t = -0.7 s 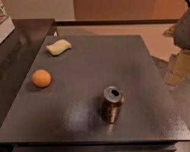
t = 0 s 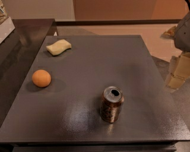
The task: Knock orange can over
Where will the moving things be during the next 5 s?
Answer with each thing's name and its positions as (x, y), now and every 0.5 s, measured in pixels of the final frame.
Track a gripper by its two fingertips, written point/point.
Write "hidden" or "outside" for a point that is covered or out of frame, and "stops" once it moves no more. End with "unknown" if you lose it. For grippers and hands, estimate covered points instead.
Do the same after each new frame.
orange soda can: (112, 104) (112, 104) (112, 104) (112, 104) (111, 102) (110, 99) (109, 96) (112, 84) (117, 76) (123, 74) (126, 76)
robot gripper: (161, 36)/(169, 91) (148, 48)/(159, 104) (135, 60)/(148, 117) (119, 65)/(134, 122) (111, 71)/(124, 119) (107, 76)/(116, 112) (103, 82)/(109, 105) (106, 69)/(112, 92) (111, 62)/(116, 86) (115, 61)/(122, 84) (118, 65)/(125, 87)

